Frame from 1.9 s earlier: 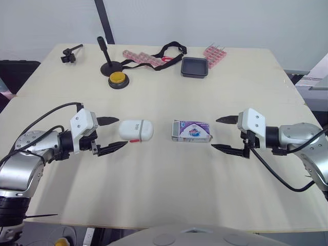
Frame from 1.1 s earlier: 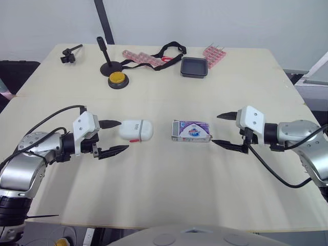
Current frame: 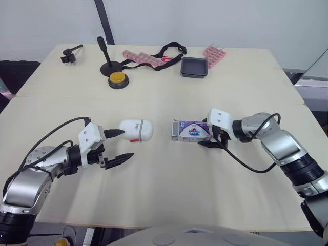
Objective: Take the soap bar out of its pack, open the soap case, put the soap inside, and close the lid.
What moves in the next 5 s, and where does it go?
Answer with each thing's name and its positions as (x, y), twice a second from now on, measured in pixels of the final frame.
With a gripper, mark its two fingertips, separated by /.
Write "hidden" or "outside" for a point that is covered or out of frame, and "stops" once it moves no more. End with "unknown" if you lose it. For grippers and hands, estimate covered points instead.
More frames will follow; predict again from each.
purple and white soap carton: (191, 131) (191, 132) (198, 132) (206, 132) (214, 133) (214, 133) (214, 134) (214, 134) stops
left gripper: (125, 132)/(135, 153) (126, 128)/(136, 150) (127, 125)/(137, 147) (128, 123)/(137, 145) (129, 121)/(138, 142) stops
right gripper: (201, 121)/(197, 142) (200, 124)/(196, 142) (209, 124)/(206, 142) (218, 123)/(216, 142) (228, 123)/(226, 142) (228, 124)/(226, 143) (228, 124)/(226, 144) (227, 124)/(225, 144) (223, 123)/(221, 144) (223, 122)/(221, 149) (227, 123)/(225, 149)

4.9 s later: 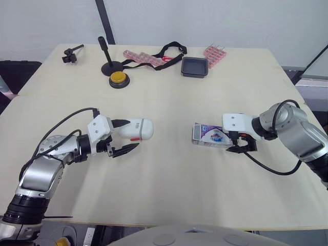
purple and white soap carton: (212, 136) (212, 136) (212, 131) (213, 127) (219, 127) (231, 132) (244, 137) (252, 118) (259, 113) stops
purple soap bar: hidden hidden hidden hidden (207, 130) (208, 134) (209, 138) stops
left gripper: (131, 121)/(139, 143) (130, 122)/(139, 143) (130, 122)/(139, 143) (131, 122)/(140, 143) (132, 122)/(140, 144) (132, 122)/(140, 144) (132, 122)/(140, 144) (135, 120)/(143, 142) (137, 118)/(145, 140) (134, 118)/(142, 139) (130, 118)/(137, 140)
right gripper: (228, 122)/(225, 150) (226, 127)/(224, 147) (226, 122)/(224, 141) (227, 118)/(226, 136) (233, 117)/(232, 134) (245, 122)/(245, 139) (258, 127)/(259, 144) (263, 110)/(259, 125) (264, 101)/(257, 119) (243, 105)/(238, 128) (207, 111)/(207, 139)

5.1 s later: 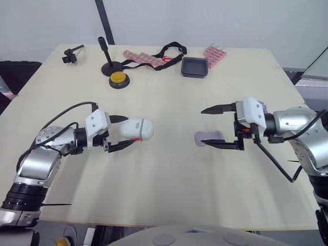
purple and white soap carton: (258, 114) (258, 114) (259, 115) (260, 116) (261, 116) (259, 115) (264, 118) (261, 117) (261, 117) (262, 117) (265, 118)
white soap case body: (132, 129) (132, 129) (133, 130) (135, 130) (137, 131) (140, 130) (149, 140) (150, 140) (149, 140) (148, 139) (148, 137)
white soap case lid: (148, 129) (148, 129) (149, 130) (151, 130) (153, 131) (157, 130) (167, 140) (167, 140) (172, 131) (182, 123) (215, 123)
left gripper: (129, 118)/(136, 140) (124, 114)/(129, 136) (126, 115)/(129, 136) (133, 118)/(133, 139) (139, 121)/(137, 142) (143, 119)/(141, 140) (150, 128)/(149, 152) (151, 129)/(151, 153) (150, 128)/(150, 153) (149, 127)/(148, 152) (147, 126)/(148, 150)
right gripper: (200, 112)/(200, 141) (191, 120)/(191, 149) (187, 124)/(187, 153) (188, 125)/(187, 153) (189, 126)/(186, 154) (187, 117)/(179, 138) (166, 135)/(168, 142) (160, 140)/(163, 144) (168, 130)/(170, 135) (179, 122)/(180, 127) (211, 123)/(212, 127)

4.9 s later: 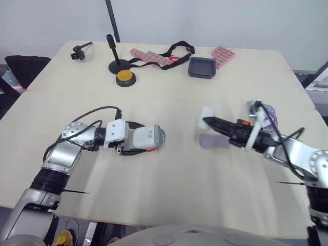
white soap case body: (146, 137) (154, 135) (156, 135) (154, 133) (151, 131) (152, 132) (155, 135) (160, 135) (167, 134) (165, 135) (154, 137)
white soap case lid: (206, 119) (253, 138) (266, 152) (264, 153) (262, 153) (261, 153) (261, 152) stops
gray ribbed soap tray: (150, 137) (157, 135) (160, 135) (157, 133) (154, 131) (156, 133) (159, 136) (166, 136) (176, 135) (180, 138) (182, 142)
left gripper: (146, 127)/(147, 150) (153, 124)/(154, 148) (156, 124)/(157, 147) (153, 122)/(154, 145) (151, 120)/(150, 142) (153, 122)/(152, 144) (156, 125)/(155, 146) (162, 126)/(160, 146) (168, 125)/(166, 144) (165, 125)/(163, 145) (154, 127)/(151, 147)
right gripper: (202, 119)/(203, 124) (246, 139)/(245, 142) (259, 152)/(257, 152) (239, 136)/(234, 147) (219, 120)/(212, 143) (210, 118)/(204, 143) (204, 119)/(199, 144) (200, 120)/(196, 145) (198, 119)/(193, 144) (196, 118)/(191, 142) (196, 121)/(192, 146)

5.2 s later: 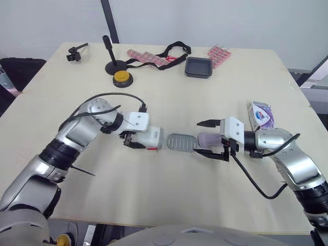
purple soap bar: (212, 139) (212, 139) (211, 139) (211, 139) (211, 139) (211, 139) (211, 139) (211, 139) (211, 139) (211, 139) (201, 138)
left gripper: (149, 128)/(146, 148) (149, 128)/(146, 149) (148, 128)/(145, 151) (148, 126)/(146, 150) (148, 113)/(148, 139) (152, 117)/(154, 143) (152, 119)/(155, 144) (151, 120)/(156, 146) (150, 119)/(156, 145) (150, 119)/(155, 145) (144, 119)/(149, 145)
right gripper: (196, 124)/(193, 149) (200, 125)/(197, 150) (204, 126)/(201, 151) (207, 127)/(205, 152) (209, 128)/(207, 152) (211, 125)/(208, 149) (212, 126)/(211, 149) (214, 126)/(215, 150) (211, 129)/(211, 148) (208, 132)/(206, 146) (199, 131)/(197, 145)

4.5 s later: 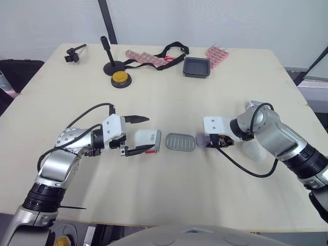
purple soap bar: (211, 139) (201, 138) (192, 137) (184, 137) (182, 139) stops
left gripper: (150, 119)/(155, 145) (144, 119)/(149, 145) (138, 120)/(144, 145) (134, 120)/(139, 145) (134, 119)/(139, 144) (135, 118)/(139, 143) (140, 119)/(141, 144) (145, 121)/(143, 145) (148, 124)/(144, 147) (150, 129)/(145, 152) (150, 129)/(146, 151)
right gripper: (208, 132)/(206, 146) (199, 131)/(197, 145) (190, 130)/(188, 144) (182, 127)/(181, 143) (179, 121)/(178, 141) (178, 116)/(177, 140) (182, 118)/(180, 143) (187, 121)/(182, 147) (190, 122)/(184, 149) (191, 123)/(186, 149) (189, 125)/(183, 151)

